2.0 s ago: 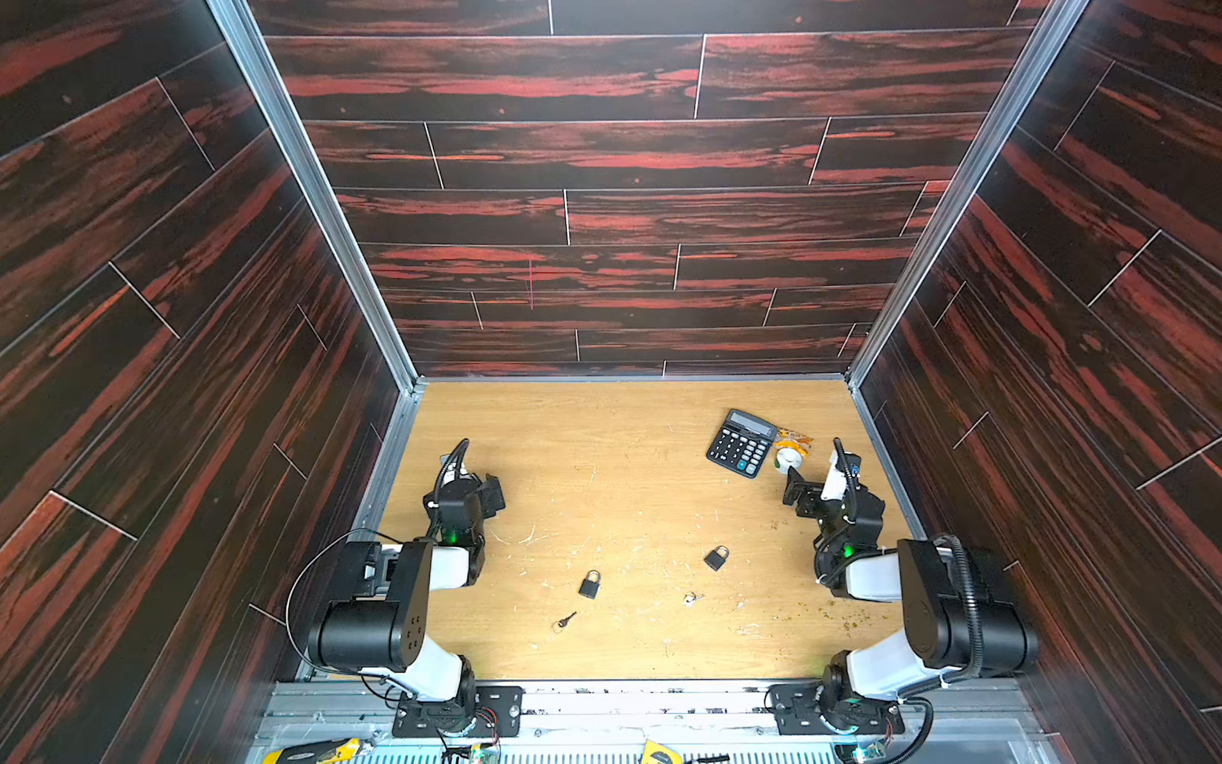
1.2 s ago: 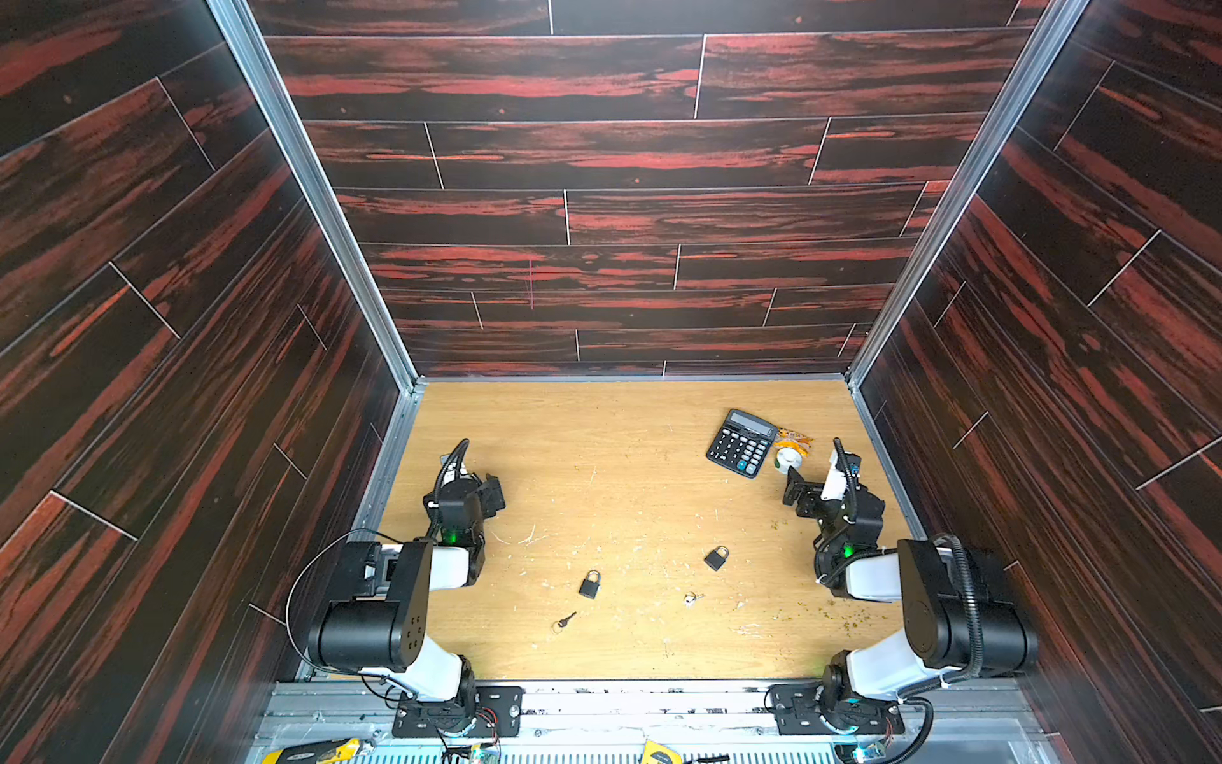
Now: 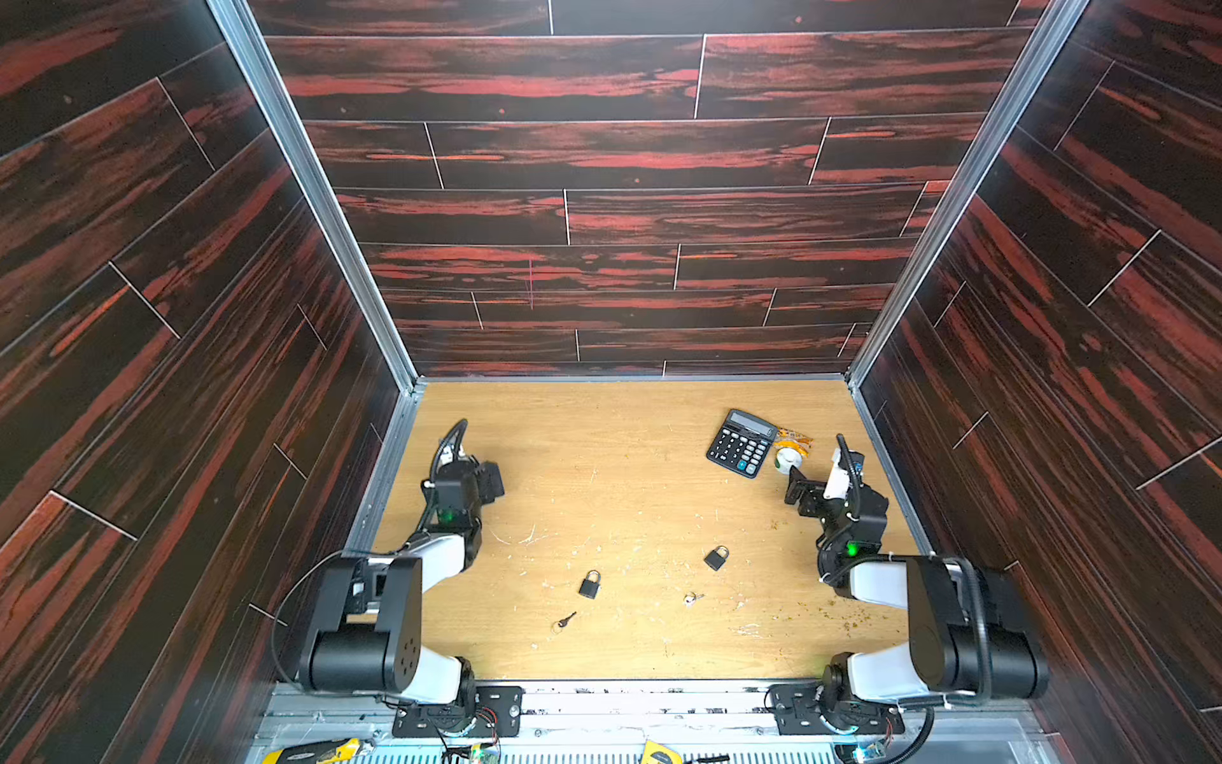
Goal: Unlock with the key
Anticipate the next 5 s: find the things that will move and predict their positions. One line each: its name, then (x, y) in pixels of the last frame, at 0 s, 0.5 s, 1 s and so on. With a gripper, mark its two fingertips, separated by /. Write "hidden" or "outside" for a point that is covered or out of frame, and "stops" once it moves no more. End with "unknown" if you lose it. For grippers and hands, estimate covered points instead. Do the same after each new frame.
robot's left gripper: (440, 476)/(486, 465) (431, 465)/(479, 449) (443, 468)/(485, 446) (452, 464)/(493, 443) (503, 479)/(544, 467) (538, 509)/(579, 502) (546, 522)/(587, 515) (540, 532)/(583, 523) (537, 531)/(579, 519) (546, 533)/(585, 520) (554, 535)/(592, 523)
robot's right gripper: (792, 468)/(837, 473) (805, 450)/(849, 460) (828, 457)/(856, 483) (810, 474)/(840, 504) (730, 511)/(768, 529) (688, 561)/(728, 575) (674, 587)/(712, 601) (661, 585)/(698, 598) (652, 583)/(686, 588) (670, 595)/(694, 594) (672, 595)/(689, 594)

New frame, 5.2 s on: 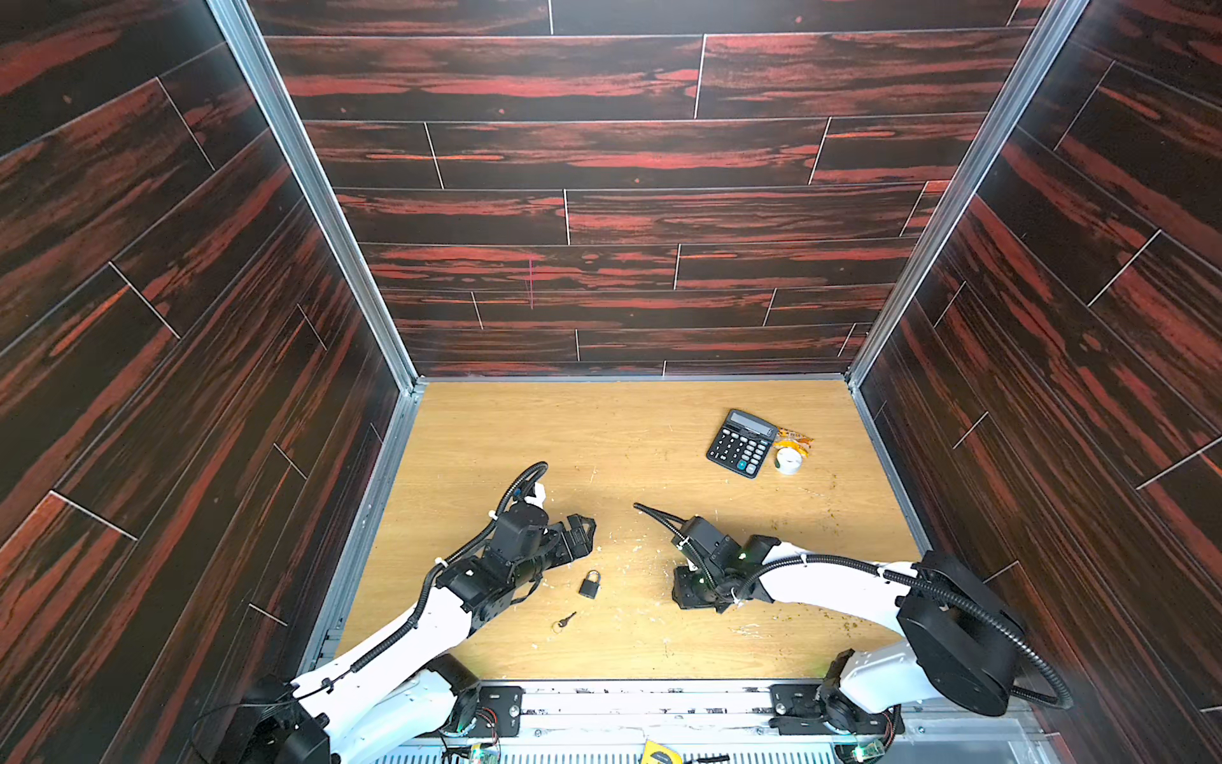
small silver key: hidden hidden hidden hidden (674, 594) (668, 567) (665, 536) (665, 515) stops
robot's left gripper: (555, 537)/(594, 524) (557, 539)/(596, 526) (558, 539)/(596, 526) (558, 539)/(596, 525) (559, 537)/(597, 522) (562, 516)/(598, 511) (584, 499)/(609, 511) (624, 513)/(640, 530) (653, 516)/(663, 529) (662, 519)/(664, 522) (664, 520)/(664, 521)
robot's right gripper: (674, 597)/(689, 596) (678, 600)/(685, 599) (677, 597)/(679, 597) (675, 595)/(675, 595) (674, 589)/(674, 589) (663, 561)/(663, 561) (664, 528)/(664, 528) (668, 510)/(668, 510) stops

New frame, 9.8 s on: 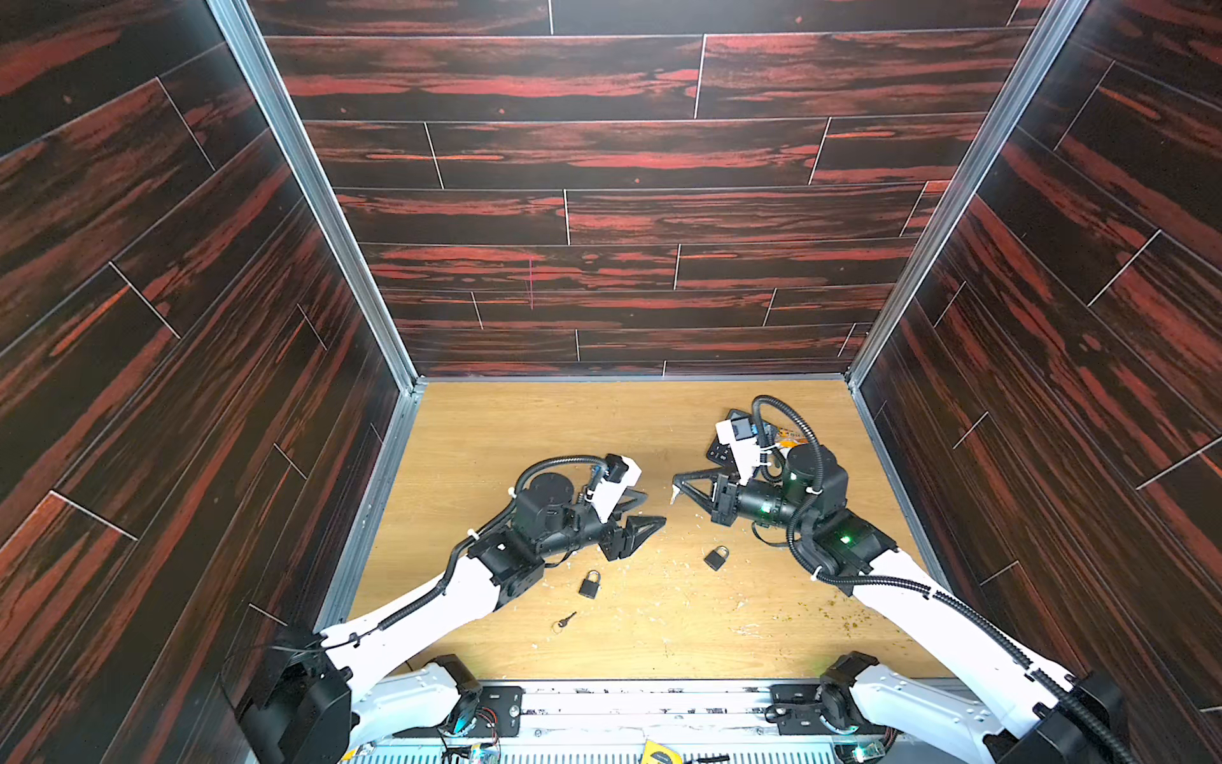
small silver key: (674, 491) (673, 469) (665, 463) (663, 460) (663, 458) (663, 456) (661, 466) (657, 491) (666, 508) stops
robot's left gripper: (647, 496)/(664, 519) (620, 462)/(639, 461) (640, 462)/(652, 457) (657, 462)/(664, 459) (660, 461)/(664, 460) (661, 461)/(662, 460) (651, 469)/(651, 469) (653, 491)/(654, 491) (662, 506)/(663, 507) stops
robot's right gripper: (674, 480)/(674, 479) (680, 456)/(680, 457) (668, 451)/(669, 452) (665, 450)/(665, 450) (666, 448)/(666, 448) (666, 448)/(666, 448) (672, 452)/(680, 455) (683, 486)/(691, 484) (681, 513)/(685, 504) (678, 523)/(680, 511) (673, 520)/(674, 513)

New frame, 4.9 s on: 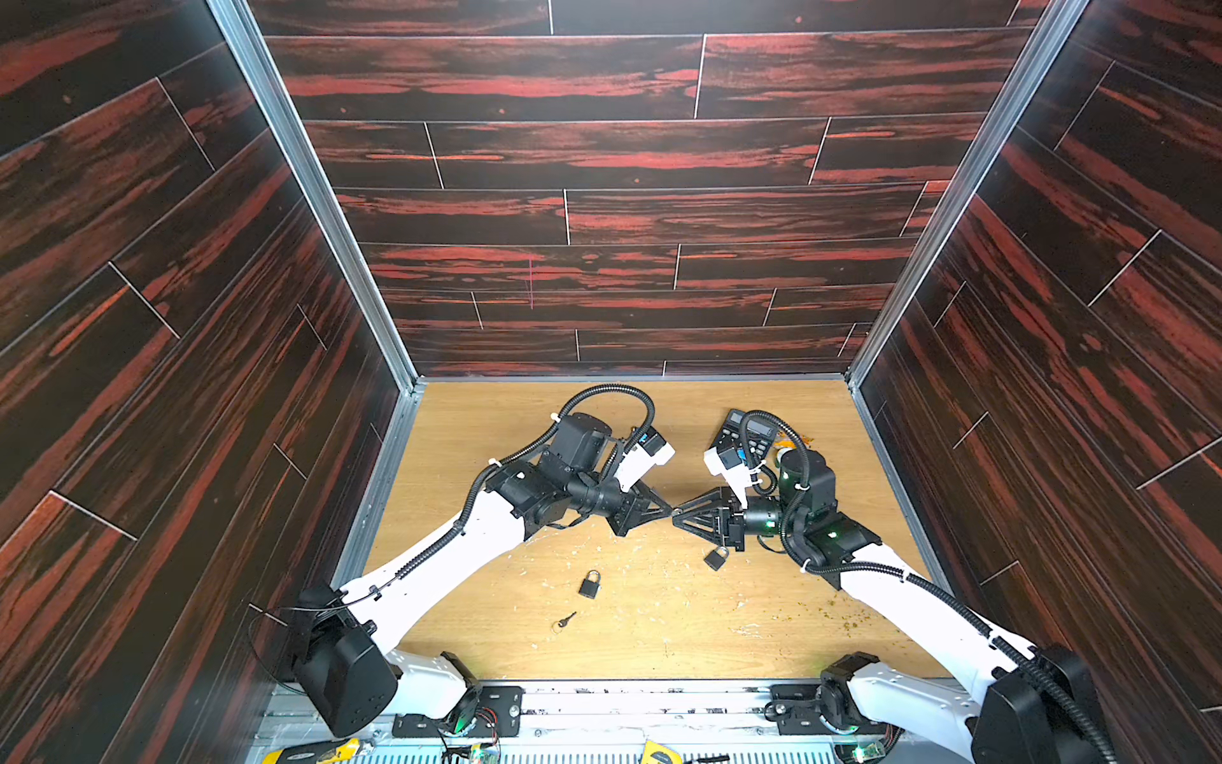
small silver key: (674, 512) (674, 514) (674, 514) (674, 514) (675, 514) (690, 512) (731, 516) (763, 528) (770, 529) stops
robot's left gripper: (670, 511)/(671, 511) (670, 512)/(670, 513) (670, 513)/(671, 514) (671, 513)/(671, 513) (668, 508)/(672, 513) (650, 479)/(668, 493) (650, 500)/(674, 509) (681, 535)/(705, 548) (700, 546)/(722, 562) stops
robot's right gripper: (673, 521)/(674, 513) (673, 518)/(673, 515) (674, 518)/(674, 515) (675, 518)/(675, 516) (675, 518)/(675, 517) (695, 517)/(695, 517) (742, 519)/(742, 519) (767, 533)/(767, 533) stops

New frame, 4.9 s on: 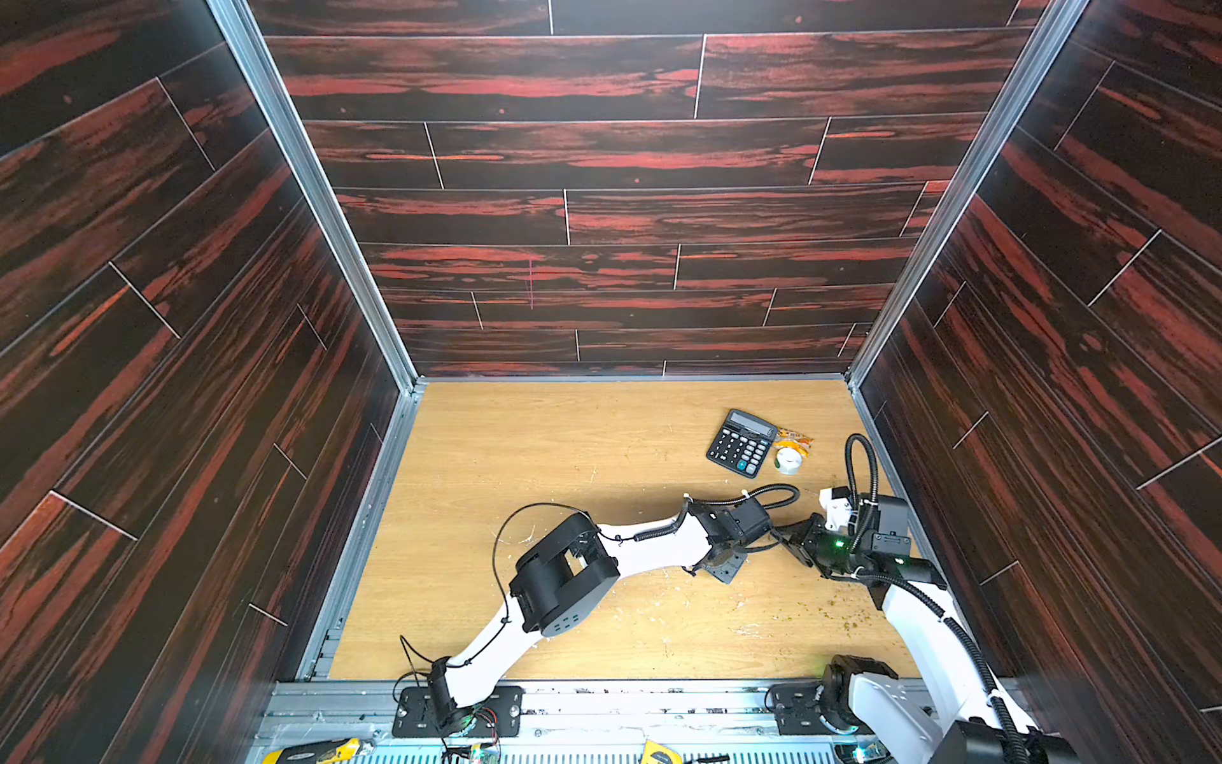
small silver key: (775, 527) (775, 527) (774, 527) (760, 526) (732, 533) (687, 540) (654, 528) (643, 520) (639, 518) stops
small black padlock: hidden hidden hidden hidden (655, 497) (632, 489) stops
robot's left gripper: (707, 551)/(724, 564) (707, 552)/(721, 562) (706, 553)/(720, 562) (668, 533)/(684, 537) (628, 504)/(644, 499) (617, 498)/(630, 488) stops
robot's right gripper: (773, 531)/(773, 532) (773, 530)/(773, 530) (771, 530)/(772, 531) (773, 528)/(773, 528) (738, 540)/(739, 540) (686, 553)/(687, 553) (656, 530)/(656, 530) (644, 526)/(644, 526) (640, 523)/(640, 523) stops

